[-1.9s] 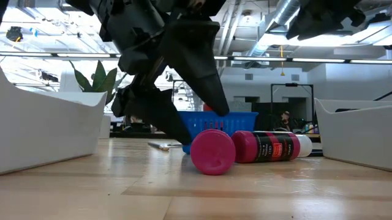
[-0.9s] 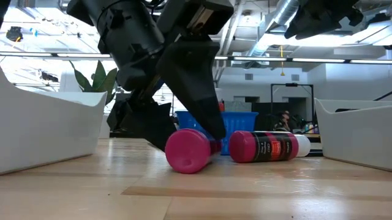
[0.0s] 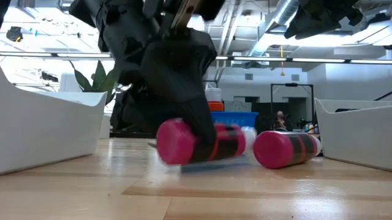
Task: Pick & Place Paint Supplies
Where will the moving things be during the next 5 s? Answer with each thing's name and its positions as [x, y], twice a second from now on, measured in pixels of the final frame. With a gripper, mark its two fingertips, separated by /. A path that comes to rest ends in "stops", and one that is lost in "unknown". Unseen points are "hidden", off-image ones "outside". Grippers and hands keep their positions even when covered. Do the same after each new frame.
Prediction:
magenta paint bottle: [205, 142] [233, 39] [235, 18] [235, 4] [234, 3] [234, 0] [236, 0] [236, 0] [236, 0] [240, 2] [265, 4]
magenta paint bottle: [286, 149] [270, 148] [274, 148] [275, 148] [269, 148] [268, 147] [266, 147] [271, 148] [265, 147] [272, 148] [268, 147]
robot's left gripper: [196, 148]/[212, 133] [229, 45]/[241, 16] [238, 7]/outside [239, 8]/outside outside outside outside outside outside [214, 32]/[218, 14] outside
robot's right gripper: [285, 37]/[294, 39] [286, 17]/[294, 22] outside outside outside outside outside outside outside outside outside

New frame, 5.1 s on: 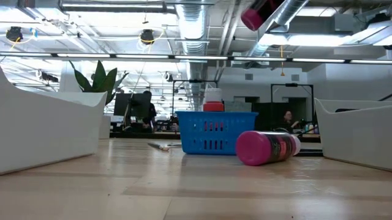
magenta paint bottle: [269, 4] [250, 12] [235, 16] [232, 34] [230, 59] [230, 77] [228, 69] [230, 30] [235, 39] [234, 73] [235, 91]
robot's right gripper: outside outside/[256, 6] [237, 3]/[238, 10] [230, 21]/[232, 26] [228, 45]/[228, 49] [226, 62]/[226, 65] [226, 61]/[225, 65] [235, 19]/[235, 24] [237, 32]/[237, 38] [238, 63]/[237, 68] [236, 79]/[236, 83]

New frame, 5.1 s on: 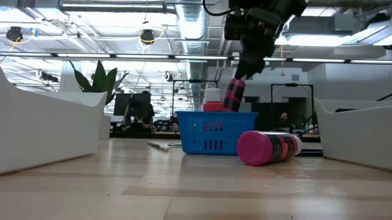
magenta paint bottle: [235, 94] [235, 97] [230, 111] [228, 120] [227, 120] [226, 120] [225, 120] [225, 120] [224, 120] [222, 120] [221, 120]
robot's right gripper: [237, 78]/[236, 82] [235, 83]/[235, 87] [229, 102]/[229, 105] [228, 105]/[228, 108] [225, 104]/[225, 109] [227, 90]/[227, 97] [252, 100]/[252, 101] [257, 130]/[257, 130] [247, 129]/[247, 129] [248, 129]/[248, 129] [264, 109]/[264, 109]

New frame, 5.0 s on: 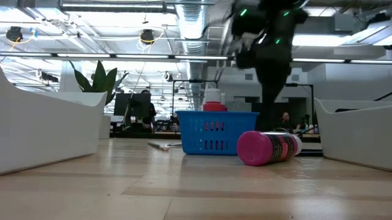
magenta paint bottle: [268, 148] [268, 148] [268, 148] [268, 148] [268, 148] [268, 148] [268, 148] [272, 148] [283, 149] [291, 150] [297, 151]
robot's right gripper: [264, 109]/[264, 109] [276, 63]/[276, 63] [289, 44]/[289, 44] outside/[315, 24] [325, 98]/[291, 98] [305, 128]/[283, 122] [301, 129]/[279, 125] [300, 140]/[279, 135] [320, 134]/[289, 134] [310, 124]/[280, 128] [316, 174]/[283, 166]

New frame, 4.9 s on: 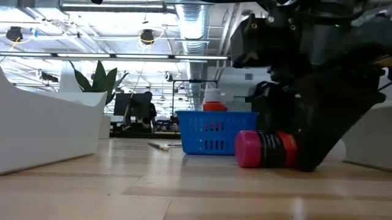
magenta paint bottle: [289, 149] [330, 156] [328, 155] [342, 155] [339, 155] [330, 145] [266, 42] [257, 2] hidden hidden hidden
robot's right gripper: [314, 176]/[282, 168] [286, 134]/[252, 137] [298, 146]/[271, 143] [349, 157]/[312, 151] [327, 152]/[303, 149] [317, 140]/[296, 139] [254, 29]/[240, 40] outside outside outside outside

